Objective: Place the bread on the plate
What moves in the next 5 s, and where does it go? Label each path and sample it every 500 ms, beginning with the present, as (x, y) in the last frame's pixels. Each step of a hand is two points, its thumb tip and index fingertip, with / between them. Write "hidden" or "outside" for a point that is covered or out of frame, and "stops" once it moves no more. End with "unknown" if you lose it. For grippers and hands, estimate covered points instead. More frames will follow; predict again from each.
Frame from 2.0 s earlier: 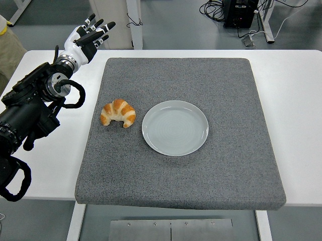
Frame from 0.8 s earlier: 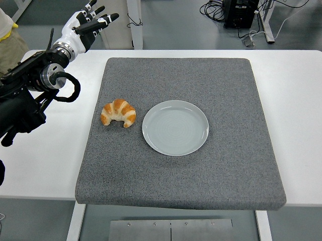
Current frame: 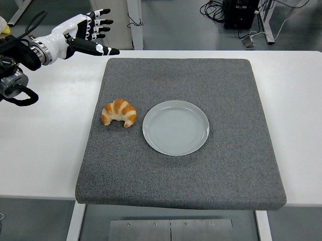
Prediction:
croissant: (118, 112) (118, 112) (118, 112) (118, 112) (118, 112) (118, 112) (118, 112) (118, 112) (118, 112) (120, 111) (122, 106)
white and black robot hand: (119, 52)/(110, 10) (99, 79)/(104, 31) (93, 108)/(105, 62) (105, 116)/(118, 71) (108, 122)/(120, 80) (115, 124)/(124, 83) (121, 123)/(127, 82) (124, 124)/(129, 83) (124, 123)/(128, 83) (125, 121)/(130, 90) (125, 115)/(133, 97)

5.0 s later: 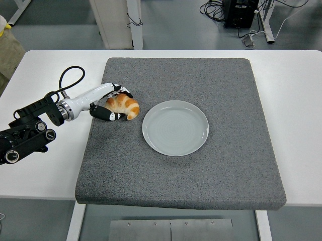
croissant: (122, 106) (119, 65) (112, 22) (135, 2) (182, 20) (208, 56) (201, 89) (185, 109) (176, 118) (177, 120) (179, 123)
white and black robot hand: (125, 115)/(133, 97) (123, 76)/(130, 55) (118, 33)/(126, 13) (140, 12)/(149, 0) (184, 34)/(197, 12) (209, 68)/(225, 46) (202, 99)/(218, 81) (186, 118)/(201, 103) (176, 127)/(191, 113) (178, 128)/(192, 114) (180, 131)/(193, 117)

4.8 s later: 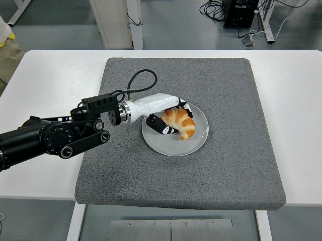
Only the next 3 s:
white and black robot hand: (179, 131)/(192, 117) (181, 131)/(195, 116) (179, 132)/(200, 90) (184, 96)/(196, 47) (174, 41)/(165, 6) (135, 6)/(116, 0) (123, 21)/(104, 7)

